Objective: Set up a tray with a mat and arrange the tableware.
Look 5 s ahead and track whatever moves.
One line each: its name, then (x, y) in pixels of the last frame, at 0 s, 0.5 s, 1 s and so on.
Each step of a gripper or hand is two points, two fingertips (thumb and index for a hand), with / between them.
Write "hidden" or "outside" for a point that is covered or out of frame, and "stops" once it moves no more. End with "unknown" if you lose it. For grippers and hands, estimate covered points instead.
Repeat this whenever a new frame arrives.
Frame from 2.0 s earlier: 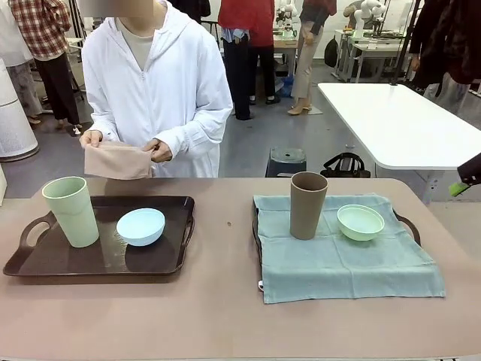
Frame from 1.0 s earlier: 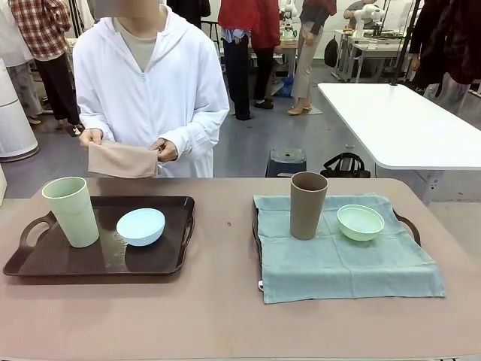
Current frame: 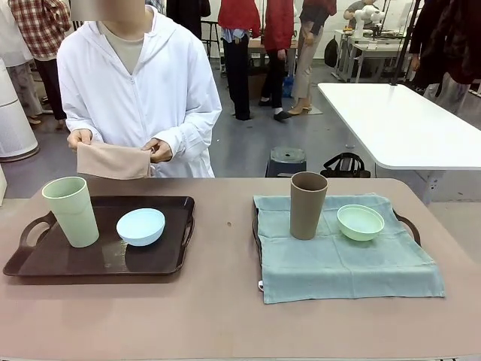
beige cloth mat: (113, 161) (125, 161) (133, 156) (150, 142) (153, 149) (154, 149) (156, 153) (156, 156) (155, 158) (148, 156) (132, 147)
hand on the left: (87, 144)/(80, 145) (97, 147)/(90, 147) (109, 138)/(101, 139) (122, 147)/(118, 153) (142, 129)/(141, 121) (144, 132)/(146, 118) (147, 137)/(151, 122) (144, 134)/(146, 132) (124, 127)/(125, 134) (83, 127)/(84, 134) (74, 98)/(71, 104)
hand on the right: (143, 149)/(150, 153) (153, 144)/(159, 150) (162, 145)/(168, 151) (159, 113)/(167, 118) (147, 119)/(156, 123) (152, 120)/(160, 124) (158, 123)/(163, 127) (159, 126)/(164, 131) (163, 128)/(170, 133) (203, 135)/(207, 141) (197, 153)/(203, 158)
robot's left gripper: outside outside outside outside outside outside outside outside outside/(19, 150) (8, 169)/(38, 150) outside/(26, 148)
robot's right gripper: outside outside outside outside/(471, 151) (409, 134)/(386, 109) (346, 121)/(314, 105) (337, 127)/(304, 113) (317, 140)/(285, 128) (262, 159)/(230, 153) (251, 165)/(220, 160) (252, 162)/(221, 158)

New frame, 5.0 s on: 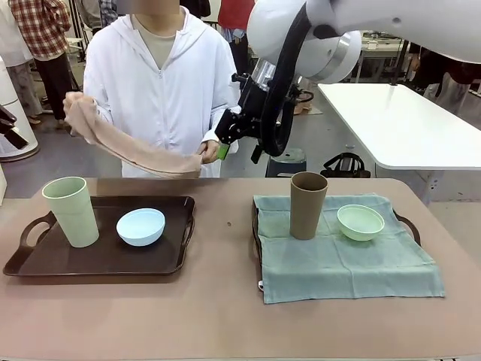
beige cloth mat: (132, 147) (137, 144) (143, 141) (147, 144) (151, 152) (156, 156) (156, 156) (154, 153) (150, 150) (148, 148) (152, 149)
hand on the left: (74, 98)/(71, 104) (97, 95)/(96, 100) (120, 93)/(122, 96) (131, 101)/(136, 101) (131, 119)/(137, 117) (148, 118)/(149, 123) (145, 122)/(146, 128) (139, 116)/(139, 122) (130, 111)/(124, 114) (130, 107)/(120, 111) (140, 106)/(135, 112)
hand on the right: (197, 153)/(203, 158) (180, 133)/(180, 139) (163, 112)/(157, 121) (155, 105)/(146, 113) (159, 115)/(154, 121) (164, 119)/(159, 125) (163, 121)/(159, 127) (164, 119)/(159, 125) (166, 116)/(161, 122) (167, 112)/(162, 118) (165, 110)/(159, 116)
robot's left gripper: outside/(26, 148) outside/(15, 158) (5, 184)/(25, 163) (11, 186)/(28, 165) (15, 190)/(32, 169) (24, 205)/(39, 185) (40, 214)/(55, 195) (39, 215)/(55, 196) (41, 220)/(57, 202) (48, 225)/(65, 208) (56, 230)/(73, 213)
robot's right gripper: (252, 162)/(221, 158) (242, 177)/(209, 181) (221, 182)/(186, 187) (213, 185)/(178, 188) (204, 196)/(168, 196) (188, 207)/(153, 203) (186, 215)/(151, 212) (186, 215)/(151, 212) (183, 224)/(149, 221) stops

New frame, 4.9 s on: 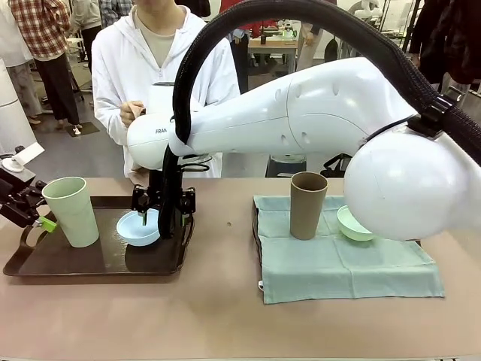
light green cup: (72, 211) (73, 213) (74, 213) (74, 214) (74, 214) (71, 208) (50, 162) (38, 126) stops
light blue bowl: (141, 226) (141, 226) (141, 226) (141, 226) (137, 226) (135, 225) (131, 195) (120, 168) stops
beige cloth mat: (153, 149) (150, 148) (146, 139) (142, 130) (139, 112) (139, 111) (136, 133) (132, 153) (121, 188) (107, 228) (100, 252)
hand on the left: (143, 106)/(138, 112) (130, 106)/(123, 111) (101, 91)/(99, 98) (71, 77)/(76, 85) (56, 45)/(63, 54) (56, 38)/(62, 47) (51, 74)/(59, 84) (57, 123)/(63, 131) (40, 168)/(43, 176) (17, 211)/(16, 220) (21, 222)/(16, 232)
hand on the right: (164, 110)/(159, 116) (168, 109)/(163, 115) (185, 95)/(180, 102) (202, 81)/(198, 89) (210, 57)/(205, 64) (209, 55)/(201, 60) (205, 92)/(197, 98) (196, 127)/(190, 134) (190, 170)/(187, 178) (185, 216)/(186, 225) (188, 225)/(192, 234)
robot's left gripper: (55, 229)/(72, 212) (62, 233)/(80, 215) (65, 233)/(84, 214) (79, 228)/(83, 225) (75, 231)/(85, 221) (70, 232)/(85, 216) (49, 186)/(64, 169) (36, 148)/(51, 127) stops
robot's right gripper: (180, 225)/(146, 224) (180, 226)/(147, 224) (179, 227)/(145, 225) (163, 229)/(152, 229) (159, 231)/(156, 231) (158, 229)/(156, 229) (159, 198)/(157, 198) (150, 168)/(148, 168) stops

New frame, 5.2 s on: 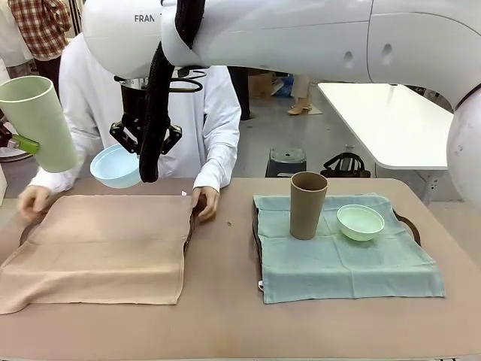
light green cup: (38, 123) (38, 123) (38, 123) (38, 123) (46, 148) (54, 170) (57, 177) (61, 183) (70, 196) (76, 204) (79, 206)
light blue bowl: (119, 165) (119, 165) (119, 165) (119, 165) (128, 177) (136, 189) (140, 200) (144, 211) (146, 221) (145, 225) (144, 227)
hand on the left: (40, 207)/(32, 219) (66, 194)/(56, 199) outside outside outside outside outside outside outside outside outside
hand on the right: (193, 206)/(199, 215) (196, 195)/(200, 201) (215, 172)/(215, 176) outside outside outside outside outside outside outside outside
robot's left gripper: (39, 150)/(53, 129) (39, 150)/(53, 129) (39, 150)/(53, 129) (39, 150)/(53, 129) (44, 164)/(58, 145) (53, 194)/(68, 177) (55, 201)/(70, 186) (58, 203)/(72, 188) (67, 216)/(82, 201) (73, 224)/(88, 208) (75, 226)/(91, 209)
robot's right gripper: (150, 169)/(148, 169) (150, 169)/(148, 169) (150, 169)/(148, 169) (150, 169)/(148, 169) (151, 173)/(149, 173) (167, 206)/(165, 206) (169, 217)/(167, 217) (169, 217)/(167, 216) (170, 227)/(168, 227) (168, 229)/(167, 229) (168, 232)/(166, 232)

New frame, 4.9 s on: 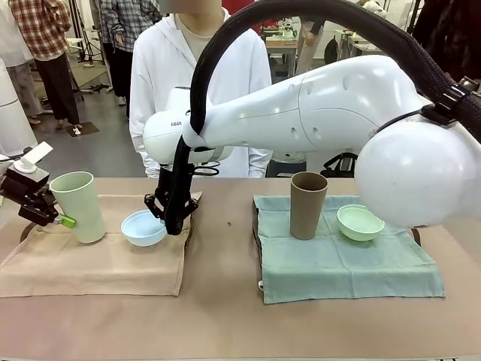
robot's left gripper: (75, 226)/(90, 209) (76, 227)/(91, 210) (68, 226)/(84, 207) (38, 225)/(54, 206) (1, 220)/(17, 200) (19, 195)/(13, 175) (52, 183)/(29, 164) (51, 184)/(29, 166) stops
robot's right gripper: (168, 232)/(166, 232) (175, 231)/(159, 229) (183, 228)/(152, 226) (188, 217)/(153, 218) (214, 197)/(177, 201) (238, 179)/(198, 184) (247, 176)/(207, 183) (246, 175)/(207, 183) (245, 174)/(206, 182) (245, 175)/(206, 182) (257, 167)/(218, 174)

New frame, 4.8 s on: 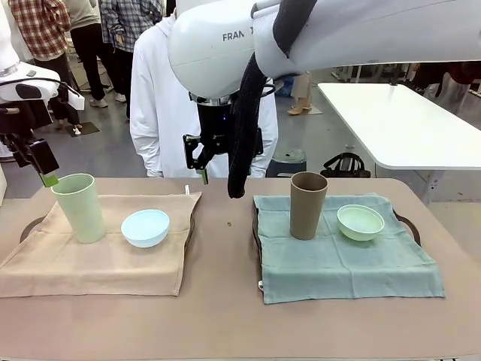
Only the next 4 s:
robot's left gripper: (52, 184)/(29, 166) (63, 183)/(26, 173) (59, 174)/(22, 174) (13, 155)/outside (12, 154)/outside outside outside outside outside
robot's right gripper: (246, 174)/(207, 182) (305, 152)/(264, 151) (391, 158)/(346, 150) (415, 177)/(370, 165) (417, 177)/(372, 166) (471, 177)/(436, 146) outside outside outside

